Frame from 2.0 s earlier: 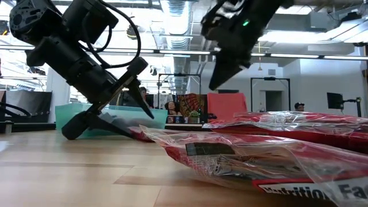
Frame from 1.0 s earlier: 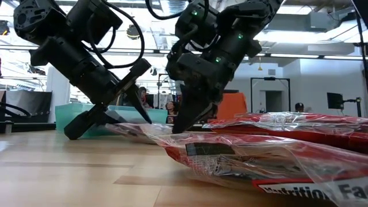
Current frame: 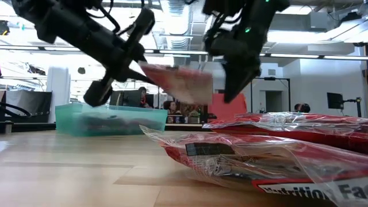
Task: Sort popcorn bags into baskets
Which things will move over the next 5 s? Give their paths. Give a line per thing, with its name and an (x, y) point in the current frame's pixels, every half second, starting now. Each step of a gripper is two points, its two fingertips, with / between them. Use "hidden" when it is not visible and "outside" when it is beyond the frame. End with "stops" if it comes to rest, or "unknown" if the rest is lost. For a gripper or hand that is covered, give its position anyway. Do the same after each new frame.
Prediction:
red popcorn bag: (179, 84) (149, 65) (133, 99) (132, 109) (131, 118) stops
red popcorn bag: hidden hidden hidden hidden hidden hidden hidden (212, 130) (212, 130) (201, 128) (194, 125)
red popcorn bag: (299, 131) (299, 131) (299, 131) (299, 131) (299, 131) (299, 131) (276, 128) (259, 132) (252, 134) stops
red popcorn bag: (276, 167) (276, 167) (276, 167) (276, 167) (276, 167) (276, 167) (271, 168) (258, 176) (253, 179) stops
robot's left gripper: (166, 83)/(166, 83) (138, 59)/(138, 59) (123, 90)/(123, 90) (124, 99)/(128, 95) (145, 70)/(154, 56) (140, 80)/(153, 61) (165, 138)/(182, 115) (180, 142)/(199, 116) (180, 142)/(198, 119) (179, 143)/(197, 120) (180, 142)/(196, 122)
robot's right gripper: (226, 102)/(227, 102) (242, 57)/(243, 57) (243, 59)/(244, 59) (248, 61)/(249, 61) (279, 75)/(280, 76) (327, 121)/(328, 122) (320, 156)/(322, 158) (252, 147)/(253, 148) (266, 119)/(266, 119) (248, 138)/(248, 138) (227, 138)/(227, 138)

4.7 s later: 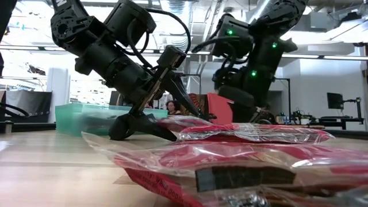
red popcorn bag: (194, 127) (194, 124) (194, 121) (181, 86) (119, 73) (105, 77) (100, 87) (91, 102) stops
robot's left gripper: (178, 144)/(197, 121) (182, 139)/(192, 127) (192, 124)/(192, 123) (175, 55)/(175, 55) (111, 43)/(111, 43) (78, 60)/(78, 60) (72, 81)/(74, 79) (59, 86)/(69, 83) (63, 82)/(67, 80) (50, 103)/(50, 103) (67, 89)/(67, 89)
robot's right gripper: (233, 140)/(234, 140) (226, 133)/(227, 133) (237, 94)/(237, 94) (250, 73)/(251, 73) (249, 74)/(249, 74) (246, 73)/(247, 74) (245, 73)/(246, 73) (225, 60)/(227, 62) (202, 84)/(203, 86) stops

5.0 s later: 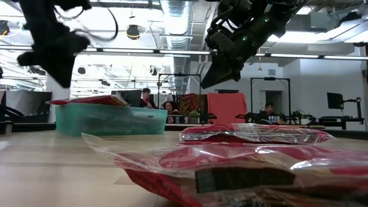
red popcorn bag: (91, 102) (91, 102) (91, 102) (91, 102) (93, 103) (94, 103) (96, 106) (99, 108) (99, 108) (99, 108) (100, 114)
robot's left gripper: (67, 89)/(67, 89) (53, 97)/(53, 97) (75, 82)/(75, 82) (54, 101)/(54, 101) (67, 98)/(67, 98) (81, 91)/(81, 91) (69, 109)/(69, 109) (113, 85)/(113, 85) (132, 108)/(132, 108) (123, 90)/(123, 90) (107, 110)/(107, 110)
robot's right gripper: (201, 85)/(202, 87) (201, 86)/(202, 87) (201, 86)/(202, 87) (202, 86)/(203, 87) (201, 86)/(202, 86) (186, 79)/(187, 81) (187, 81)/(188, 82) (187, 80)/(188, 82) (189, 83)/(189, 84) stops

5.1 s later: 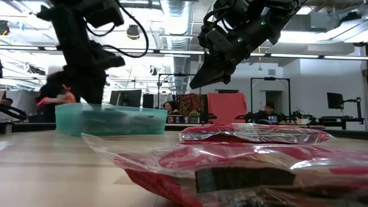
red popcorn bag: (254, 135) (254, 135) (254, 135) (253, 135) (252, 135) (250, 135) (249, 135) (245, 135) (235, 136) (239, 127) (228, 93)
red popcorn bag: (253, 179) (253, 179) (253, 179) (254, 179) (254, 179) (254, 180) (253, 181) (251, 182) (244, 183) stops
robot's left gripper: (102, 109)/(102, 109) (111, 80)/(111, 80) (125, 95)/(138, 78) (169, 152)/(193, 116) (172, 155)/(195, 120) (174, 151)/(188, 130) (151, 111)/(154, 108) (159, 161)/(192, 116) (163, 167)/(199, 128) (179, 149)/(186, 142) (194, 92)/(194, 92)
robot's right gripper: (190, 85)/(191, 86) (219, 106)/(220, 107) (287, 133)/(288, 135) (268, 122)/(271, 125) (231, 146)/(235, 149) (220, 140)/(224, 143) (228, 117)/(229, 117) (254, 128)/(257, 130) (229, 146)/(232, 149) (238, 125)/(240, 127) (258, 55)/(259, 59)

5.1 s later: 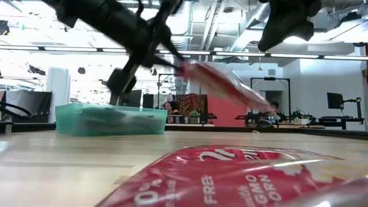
red popcorn bag: (225, 86) (196, 90) (166, 95) (137, 99) (132, 105) (131, 113) (131, 113) (131, 113) (131, 113) (131, 113) hidden
red popcorn bag: (244, 183) (244, 183) (244, 183) (244, 183) (244, 183) (244, 183) (244, 183) (244, 183) (205, 181) (113, 169) (113, 130)
robot's left gripper: (197, 73)/(197, 73) (141, 48)/(141, 48) (125, 72)/(125, 72) (124, 85)/(124, 85) (120, 97)/(130, 87) (114, 92)/(128, 80) (106, 78)/(122, 54) (106, 105)/(131, 61) (122, 159)/(161, 100) (119, 169)/(157, 118) (150, 132)/(152, 129)
robot's right gripper: (260, 50)/(262, 53) (265, 57)/(267, 59) (265, 65)/(266, 66) (264, 66)/(266, 67) (264, 66)/(266, 67) (266, 65)/(267, 67) (312, 60)/(311, 63) outside (367, 186)/(360, 187) (223, 154)/(223, 156) (251, 121)/(250, 122)

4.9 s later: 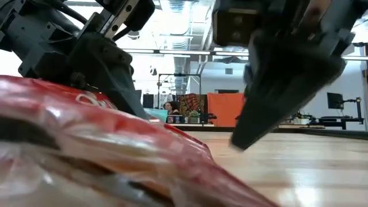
red popcorn bag: (98, 151) (175, 49) (122, 61) (104, 88) (99, 99) (95, 105) (95, 106) (103, 107) stops
robot's left gripper: (144, 146)/(150, 139) (167, 49)/(168, 48) (109, 47)/(110, 46) (95, 77)/(95, 76) (87, 89)/(90, 86) (72, 101)/(91, 90) (78, 83)/(97, 70) (113, 50)/(125, 31) (112, 34)/(121, 18) (102, 43)/(98, 20) (102, 64)/(102, 44)
robot's right gripper: (237, 147)/(237, 147) (284, 12)/(283, 14) outside (283, 13)/(283, 14) (279, 18)/(279, 19) (282, 18)/(281, 20) outside outside outside (300, 23)/(299, 24) (286, 55)/(286, 57)

